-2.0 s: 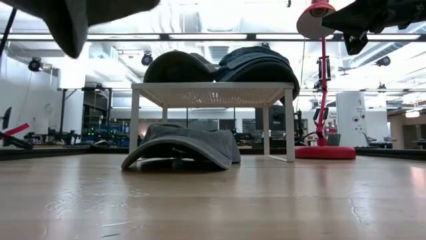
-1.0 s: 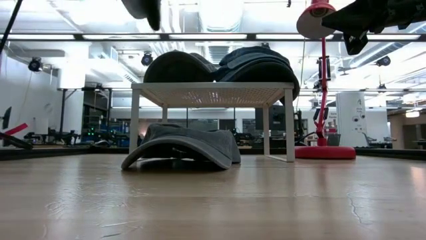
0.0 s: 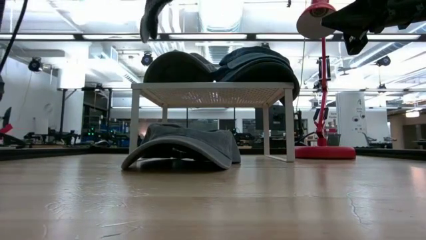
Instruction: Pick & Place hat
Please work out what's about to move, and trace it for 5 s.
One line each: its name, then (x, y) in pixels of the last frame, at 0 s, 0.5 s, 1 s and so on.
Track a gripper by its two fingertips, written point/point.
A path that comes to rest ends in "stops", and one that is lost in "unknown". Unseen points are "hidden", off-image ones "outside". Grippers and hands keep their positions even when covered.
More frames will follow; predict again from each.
gray baseball cap: (155, 12) (168, 22) (177, 30) (179, 34) (181, 38) (186, 45) (186, 44) (178, 31) (175, 34) (175, 41) (178, 47)
robot's left gripper: outside (175, 8)/(175, 8) (175, 18)/(175, 18) (159, 0)/outside (176, 23)/(177, 23) (185, 38)/(185, 38) (185, 37)/(185, 37) (176, 16)/(176, 16) (174, 29)/(175, 28) (175, 29)/(175, 29) (185, 36)/(186, 36)

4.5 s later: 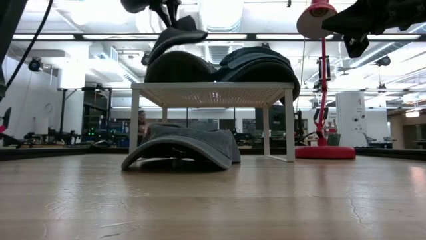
gray baseball cap: (175, 41) (178, 47) (181, 52) (184, 57) (184, 57) (184, 57) (184, 57) (184, 57) (184, 57) hidden hidden
robot's left gripper: (175, 29)/(175, 29) (185, 36)/(186, 36) (183, 37)/(188, 35) (189, 34)/(197, 30) (188, 11)/(195, 5) outside outside (203, 40)/(219, 34) (193, 87)/(208, 86) (183, 108)/(198, 108) (182, 147)/(197, 148)

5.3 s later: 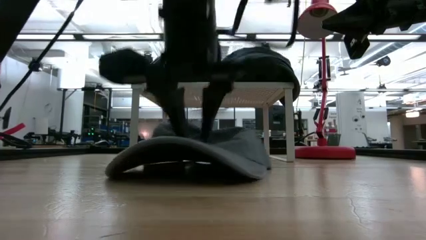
gray baseball cap: (190, 153) (210, 150) (222, 155) (226, 159) (225, 124) (243, 77) (273, 51) (261, 29) (238, 7) (224, 3) (212, 3)
robot's left gripper: (194, 136)/(214, 134) (213, 107)/(232, 103) (212, 163)/(231, 160) (220, 209)/(224, 209) (238, 125)/(238, 125) (253, 63)/(253, 63) outside outside outside outside outside

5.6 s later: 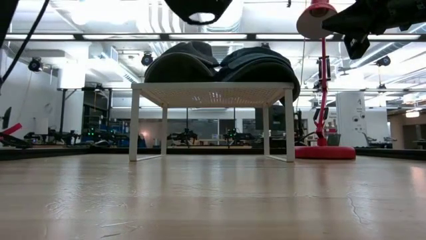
gray baseball cap: (198, 4) (191, 16) (187, 27) (186, 34) (186, 40) (186, 47) (186, 53) stops
robot's left gripper: outside outside (185, 1)/(185, 1) (186, 17)/(186, 17) (187, 24)/(188, 24) (187, 27)/(190, 26) (181, 12)/(185, 11) outside outside outside (114, 21)/(114, 21)

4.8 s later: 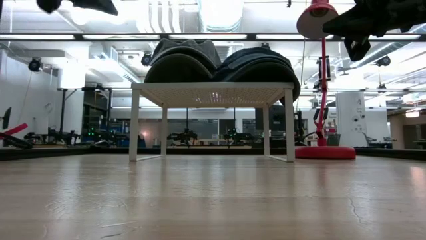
robot's left gripper: (117, 12)/(117, 12) (111, 29)/(111, 29) (108, 41)/(108, 41) (112, 42)/(112, 42) (116, 45)/(116, 45) (118, 55)/(118, 55) (116, 60)/(116, 60) (107, 60)/(107, 60) (107, 65)/(107, 65) stops
robot's right gripper: (323, 29)/(323, 29) (323, 29)/(323, 29) (323, 29)/(323, 29) (323, 31)/(323, 31) (324, 34)/(324, 34) (325, 35)/(325, 35) (324, 35)/(324, 35) (324, 35)/(324, 35) (326, 27)/(326, 27) (326, 37)/(326, 37) (341, 32)/(341, 32)

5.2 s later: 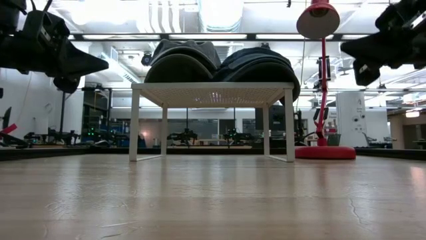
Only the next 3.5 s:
robot's right gripper: (343, 45)/(343, 45) (342, 56)/(342, 56) stops

